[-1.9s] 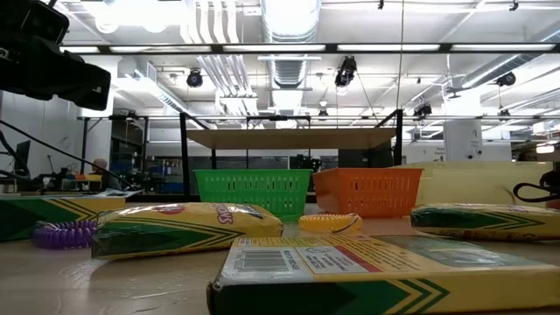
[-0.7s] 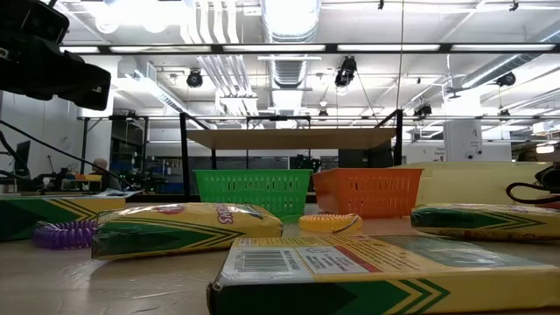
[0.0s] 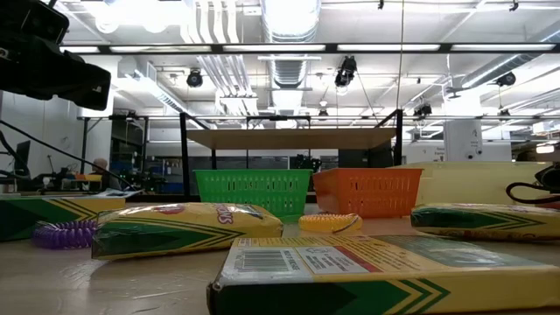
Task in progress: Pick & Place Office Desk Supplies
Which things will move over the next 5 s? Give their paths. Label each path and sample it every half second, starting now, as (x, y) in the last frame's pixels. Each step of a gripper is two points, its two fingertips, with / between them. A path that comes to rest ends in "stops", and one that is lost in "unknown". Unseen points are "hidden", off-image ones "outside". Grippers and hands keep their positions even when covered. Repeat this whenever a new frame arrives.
pink spiral hair tie: hidden hidden (501, 77) (471, 123) (468, 153) hidden hidden hidden hidden hidden hidden
robot's right gripper: outside outside (543, 81)/(543, 81) (479, 111)/(479, 111) (466, 138)/(466, 138) (464, 162)/(466, 162) (458, 160)/(470, 161) (429, 134)/(438, 136) (377, 105)/(382, 108) (329, 96)/(330, 100) (282, 154)/(279, 151)

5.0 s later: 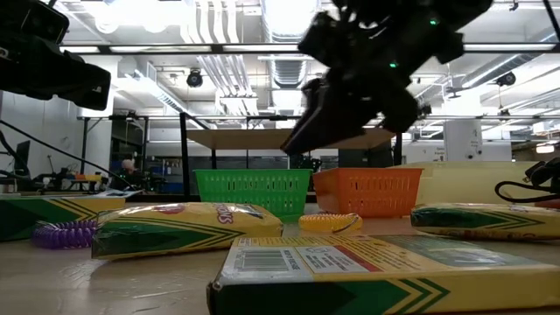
translucent pale green band: (285, 219) (285, 219) (285, 219) (287, 220) (283, 207) (262, 146) (309, 114) (381, 128) (456, 152) hidden (452, 164)
robot's left gripper: (106, 78)/(106, 77) (106, 78)/(106, 78) (106, 82)/(106, 82) (106, 82)/(106, 82) (106, 82)/(106, 82) (106, 82)/(106, 82) (106, 85)/(106, 85) (105, 89)/(105, 89) stops
robot's right gripper: (282, 154)/(279, 151) (260, 203)/(255, 198) (268, 226)/(263, 221) (273, 230)/(272, 229) (256, 206)/(256, 206) (245, 126)/(245, 126) (295, 96)/(295, 96) (404, 118)/(404, 118) (447, 146)/(447, 146) (448, 162)/(448, 162) (440, 159)/(442, 159)

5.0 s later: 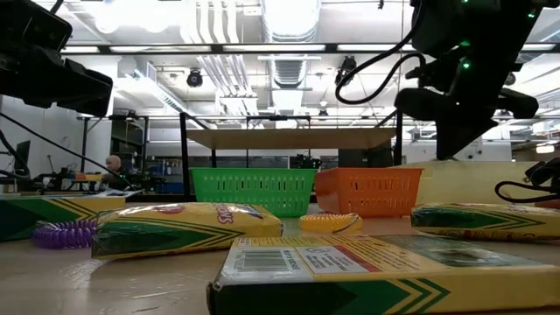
robot's left gripper: (105, 90)/(105, 90) (105, 90)/(105, 90) (105, 91)/(105, 90) (105, 91)/(105, 90) (105, 90)/(105, 90) (105, 92)/(105, 92) (105, 92)/(105, 92) (105, 92)/(105, 92) (105, 92)/(105, 92) (120, 101)/(119, 101) (123, 102)/(123, 102)
robot's right gripper: (440, 159)/(442, 159) (434, 160)/(448, 158) (394, 127)/(408, 127) (339, 71)/(349, 74) (325, 61)/(331, 66) (366, 66)/(369, 70) (378, 72)/(380, 76) stops

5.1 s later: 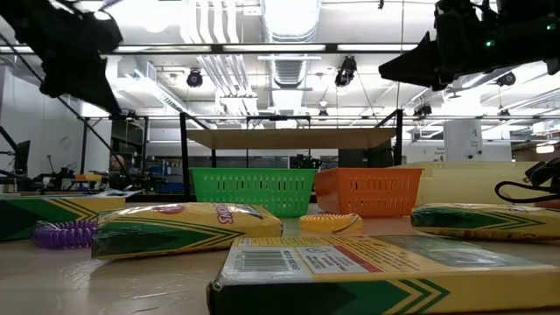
green rubber wristband: hidden hidden hidden hidden hidden hidden hidden hidden (122, 147) (179, 86) (231, 76)
robot's left gripper: (118, 115)/(119, 114) (118, 143)/(132, 141) (114, 169)/(124, 174) (105, 185)/(110, 193) (103, 199)/(107, 207) (103, 202)/(106, 207) (103, 205)/(103, 205) (99, 188)/(99, 188) (134, 145)/(134, 145) (189, 64)/(189, 64) (235, 51)/(235, 51)

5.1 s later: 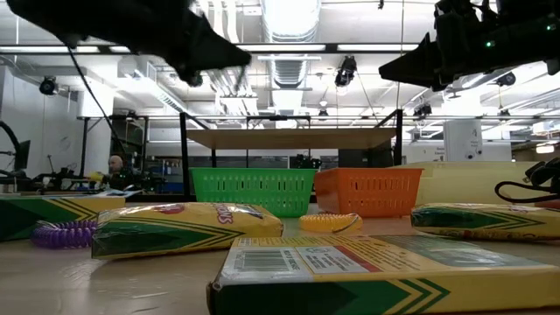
green rubber wristband: (242, 74) (271, 91) (282, 97) (330, 124) (363, 150) (370, 174) (377, 199) (389, 217) stops
green plastic basket: (253, 192) (253, 192) (253, 192) (253, 192) (252, 188) (251, 179) (250, 171) (241, 180) (230, 192) stops
robot's left gripper: (247, 59)/(247, 59) (282, 79)/(282, 79) (284, 73)/(284, 72) (315, 77)/(315, 77) (383, 136)/(383, 136) (380, 178)/(380, 178) (379, 178)/(380, 177) (380, 176)/(384, 173) (380, 95)/(384, 82) outside outside

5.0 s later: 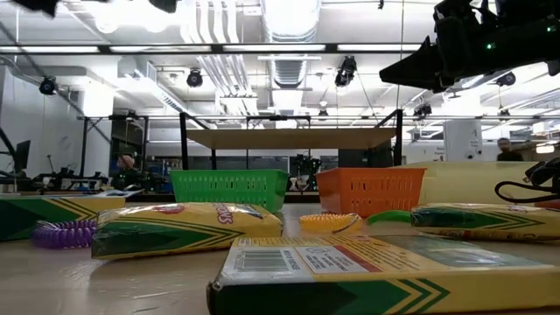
robot's left gripper: outside outside (137, 17)/(118, 10) (137, 37)/(117, 32) (137, 44)/(116, 39) (134, 63)/(112, 60) (123, 102)/(99, 103) (117, 116)/(92, 117) stops
robot's right gripper: (378, 76)/(380, 79) (378, 76)/(380, 79) (378, 76)/(380, 79) (378, 76)/(380, 79) (378, 76)/(380, 79) (378, 76)/(380, 79) (378, 67)/(378, 75) (371, 35)/(369, 43) (339, 69)/(340, 75) (366, 127)/(363, 129) (391, 188)/(388, 185)

